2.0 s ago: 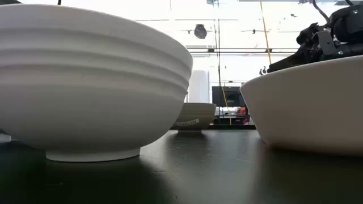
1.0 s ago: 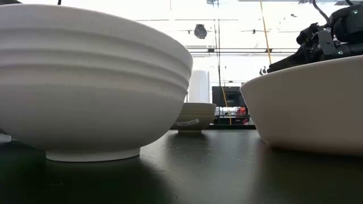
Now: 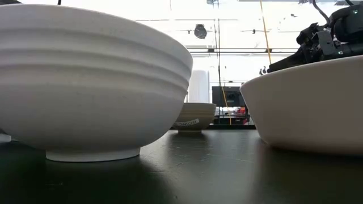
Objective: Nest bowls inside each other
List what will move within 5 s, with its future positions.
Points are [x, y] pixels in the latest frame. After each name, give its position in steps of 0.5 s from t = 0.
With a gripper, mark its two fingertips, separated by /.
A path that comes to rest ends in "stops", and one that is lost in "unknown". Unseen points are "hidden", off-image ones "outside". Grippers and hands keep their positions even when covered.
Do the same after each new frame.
left gripper: [108, 71]/[108, 71] [108, 71]/[108, 71] [108, 71]/[108, 71] [108, 71]/[108, 71] [108, 71]/[108, 71] [108, 71]/[108, 71] [108, 69]/[108, 69] [108, 63]/[108, 63] [108, 58]/[108, 58] [108, 53]/[108, 53] [108, 49]/[108, 49]
right gripper: [267, 71]/[269, 66] [267, 71]/[269, 66] [267, 71]/[269, 66] [267, 71]/[269, 66] [267, 71]/[269, 66] [267, 71]/[269, 66] [267, 71]/[269, 66] [266, 63]/[269, 57] [266, 57]/[268, 51] [265, 53]/[268, 48] [266, 50]/[269, 44]

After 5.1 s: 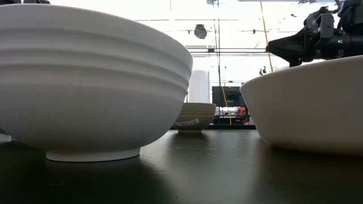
right gripper: [266, 49]/[269, 43] [266, 54]/[267, 51] [267, 62]/[269, 58] [269, 79]/[272, 76] [275, 89]/[280, 88] [278, 97]/[287, 97] [278, 101]/[290, 101] [276, 101]/[288, 101] [271, 95]/[281, 94] [274, 100]/[285, 100] [273, 111]/[283, 112]

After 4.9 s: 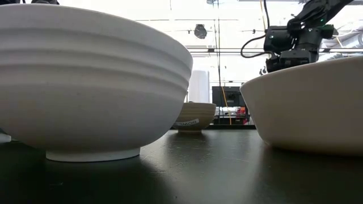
pink bowl: hidden hidden hidden hidden [244, 72] [218, 70] [200, 83] [198, 94] [213, 90] [208, 104] [210, 99]
beige bowl with label: [190, 117] [190, 117] [190, 117] [190, 117] [190, 117] [190, 117] [190, 117] [192, 116] [208, 116] [208, 116] [211, 116]
right gripper: [272, 110]/[283, 111] [275, 116]/[282, 117] [273, 115]/[278, 116] [267, 100]/[269, 101] [247, 75]/[249, 76] [223, 73]/[225, 74] [206, 86]/[208, 87] [202, 96]/[204, 97] [213, 92]/[216, 93] [204, 101]/[206, 103] [206, 98]/[209, 99]

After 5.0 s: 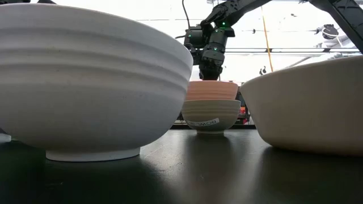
pink bowl: [210, 99] [213, 109] stops
right gripper: [206, 98]/[209, 99] [210, 108]/[212, 109] [207, 104]/[211, 105] [200, 100]/[204, 101] [190, 97]/[190, 96] [180, 94]/[176, 90] [183, 102]/[176, 101] [183, 101]/[175, 100] [206, 78]/[203, 73] [235, 49]/[237, 40] [260, 49]/[265, 39]

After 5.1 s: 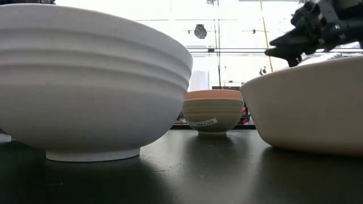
left gripper: [109, 45]/[109, 45] [109, 45]/[109, 45] [109, 45]/[109, 45] [109, 46]/[109, 46] [107, 52]/[111, 52] [102, 68]/[110, 68] [99, 85]/[109, 85] [98, 103]/[108, 102] [98, 110]/[106, 109] [99, 113]/[104, 111] [100, 114]/[104, 112]
right gripper: [265, 53]/[269, 43] [269, 77]/[271, 70] [266, 69]/[270, 61] [273, 45]/[282, 35] [277, 49]/[287, 41] [278, 53]/[287, 45] [278, 59]/[288, 51] [279, 61]/[288, 52] stops

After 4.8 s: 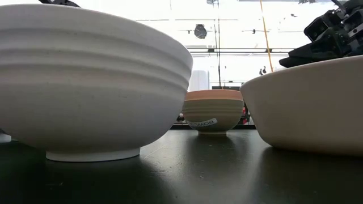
white ribbed bowl: hidden hidden hidden hidden [162, 42] [172, 26] [177, 24] [181, 23] [188, 32] [198, 55] [205, 73]
left gripper: [99, 114]/[103, 113] [101, 114]/[104, 112] [113, 103]/[115, 101] [141, 72]/[142, 70] [164, 35]/[163, 33] [174, 14]/[173, 13] [179, 13]/[177, 12] [184, 12]/[182, 11] [191, 22]/[189, 21] [202, 48]/[200, 46] [209, 69]/[208, 67]
right gripper: [279, 62]/[288, 53] [279, 62]/[288, 54] [279, 63]/[288, 54] [280, 63]/[289, 55] [280, 63]/[289, 55] [280, 62]/[290, 54] [283, 59]/[293, 50] [285, 56]/[296, 46] [286, 55]/[298, 45] [287, 56]/[299, 46] [287, 58]/[299, 48]

